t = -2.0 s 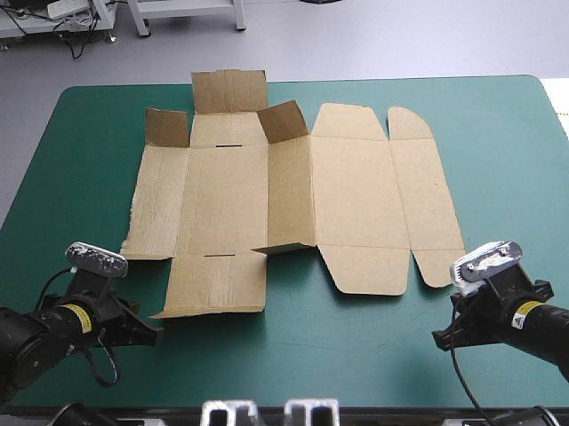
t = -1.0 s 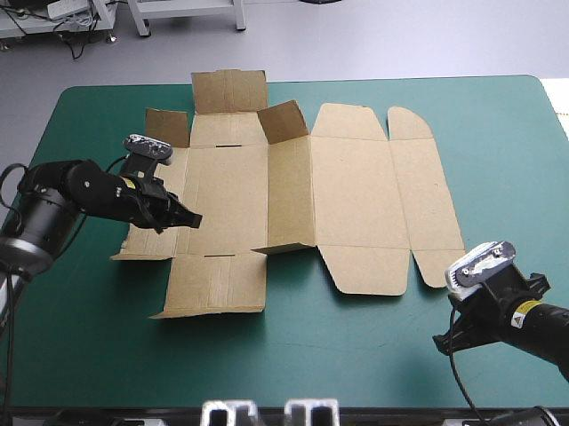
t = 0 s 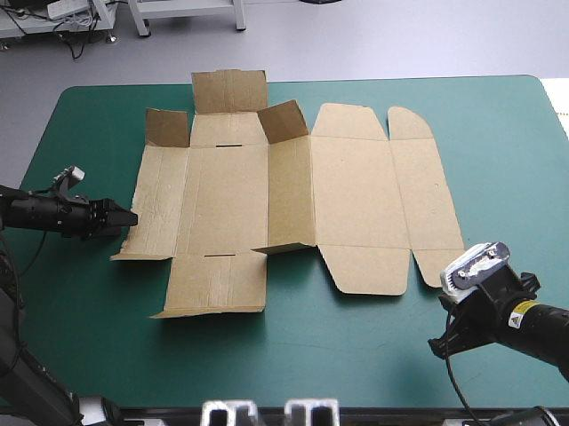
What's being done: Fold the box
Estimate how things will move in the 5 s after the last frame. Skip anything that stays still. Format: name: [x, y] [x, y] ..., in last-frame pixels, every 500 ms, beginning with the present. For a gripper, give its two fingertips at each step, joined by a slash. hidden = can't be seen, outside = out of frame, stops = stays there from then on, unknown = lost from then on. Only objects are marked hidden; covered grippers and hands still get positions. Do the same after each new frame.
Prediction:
brown cardboard box: [289, 196] [290, 195] [295, 196] [294, 217] [275, 249] [287, 256] [276, 263] [272, 266] [271, 266] [269, 266] [264, 268]
left gripper: [137, 219]/[124, 231] [161, 205]/[156, 210] [177, 211]/[172, 214] [182, 183]/[177, 185] [192, 156]/[189, 153] [213, 163]/[211, 159] [225, 178]/[224, 174] [229, 185]/[229, 180] stops
right gripper: [444, 301]/[457, 296] [443, 301]/[456, 296] [443, 301]/[456, 296] [443, 295]/[457, 290] [450, 252]/[463, 247] [459, 171]/[471, 167] [445, 109]/[454, 107] [425, 99]/[432, 98] [401, 119]/[407, 119] [381, 146]/[385, 147] [373, 195]/[377, 197]

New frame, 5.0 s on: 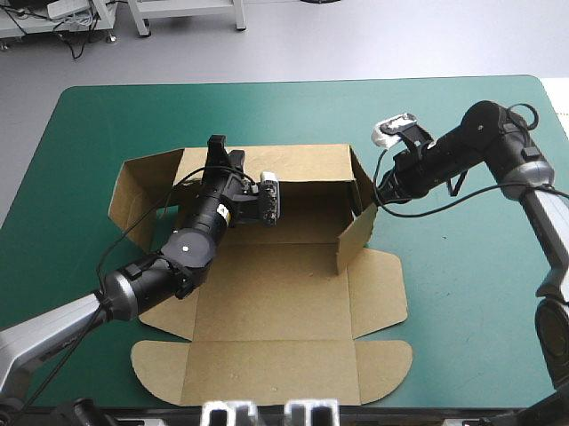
left gripper: [229, 188]/[229, 184] [229, 188]/[229, 184] [235, 190]/[235, 186] [245, 189]/[245, 185] [256, 187]/[256, 182] [258, 185]/[258, 181] [253, 185]/[253, 180] [249, 185]/[249, 180] [249, 198]/[244, 185] [250, 216]/[238, 191] [181, 169]/[159, 148]
right gripper: [373, 194]/[377, 197] [368, 207]/[371, 205] [362, 222]/[366, 215] [354, 226]/[368, 216] [346, 228]/[372, 215] [335, 223]/[368, 211] [334, 211]/[364, 201] [340, 205]/[355, 199] [344, 203]/[353, 199] [347, 202]/[354, 199] [348, 197]/[355, 195]

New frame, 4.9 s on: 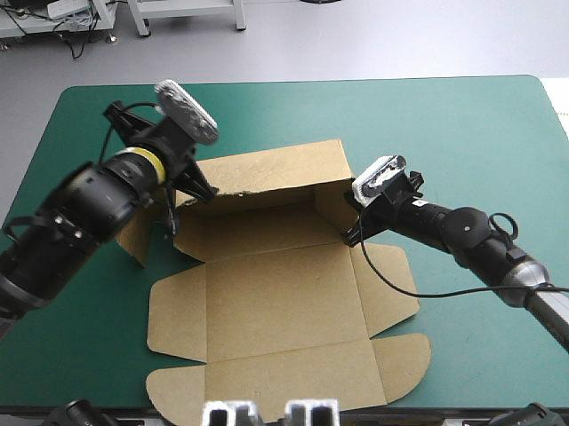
brown cardboard box: [271, 272] [301, 284] [319, 277] [322, 265] [319, 264] [319, 264] [335, 261] [333, 181] [350, 163] [347, 179] [349, 192]
left gripper: [189, 170]/[166, 148] [112, 161]/[91, 150] [84, 155]/[65, 151] [88, 154]/[68, 152] [91, 156]/[72, 155] [94, 169]/[74, 168] [94, 186]/[75, 185] [106, 189]/[95, 191] [146, 181]/[140, 184] [183, 159]/[179, 163] [220, 151]/[216, 154]
right gripper: [345, 197]/[352, 194] [372, 198]/[379, 197] [369, 170]/[383, 171] [358, 140]/[379, 142] [356, 161]/[379, 158] [349, 182]/[366, 176] [356, 172]/[364, 168] [407, 91]/[414, 94] [439, 66]/[445, 70] [421, 77]/[428, 81] [399, 96]/[406, 98]

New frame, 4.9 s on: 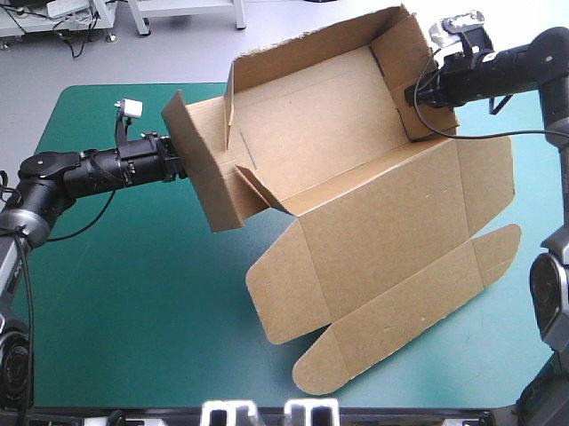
brown cardboard box: [351, 192] [342, 191] [326, 193] [307, 197] [299, 207] [297, 221] [294, 235] [293, 246] [292, 254] [296, 256] [301, 256]
left gripper: [219, 154]/[214, 156] [222, 141]/[220, 146] [229, 132]/[221, 138] [223, 129]/[207, 138] [216, 136]/[197, 146] [216, 150]/[196, 157] [216, 164]/[196, 167] [220, 174]/[201, 175] [226, 179]/[211, 180] [233, 182]/[220, 182] [238, 174]/[222, 174]
right gripper: [405, 95]/[412, 98] [381, 98]/[388, 100] [363, 104]/[370, 105] [348, 109]/[355, 110] [342, 119]/[349, 119] [343, 133]/[350, 132] [344, 147]/[352, 146] [346, 161]/[353, 160] [347, 175]/[354, 173] [351, 180]/[359, 178] [350, 174]/[366, 171]

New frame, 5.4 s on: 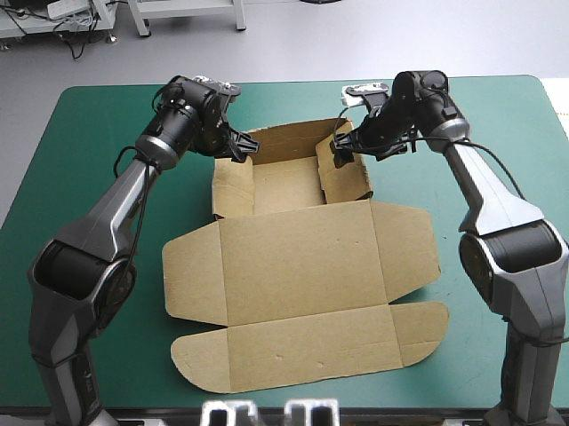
brown cardboard box: [300, 258] [300, 258] [300, 258] [315, 262] [361, 246] [447, 200] [489, 204] stops
left gripper: [240, 160]/[213, 159] [193, 145]/[164, 139] [142, 239]/[119, 232] [132, 260]/[111, 253] [130, 262]/[110, 254] [130, 261]/[109, 253] [132, 255]/[111, 249] stops
right gripper: [340, 164]/[373, 157] [349, 143]/[378, 136] [346, 166]/[376, 156] [348, 173]/[367, 166] [394, 157]/[403, 153] [500, 116]/[508, 115] [561, 128]/[567, 128] [556, 138]/[567, 138] outside outside [346, 107]/[369, 99]

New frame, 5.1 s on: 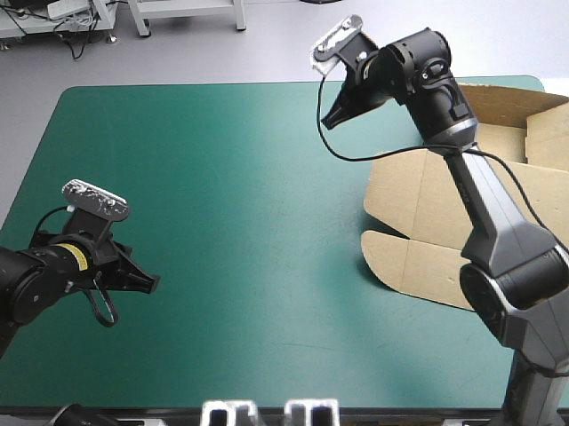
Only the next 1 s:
left gripper: [131, 251]/[110, 246] [131, 261]/[110, 255] [131, 289]/[111, 283]
right gripper: [346, 107]/[369, 99] [406, 207]/[429, 195] [449, 288]/[472, 278]

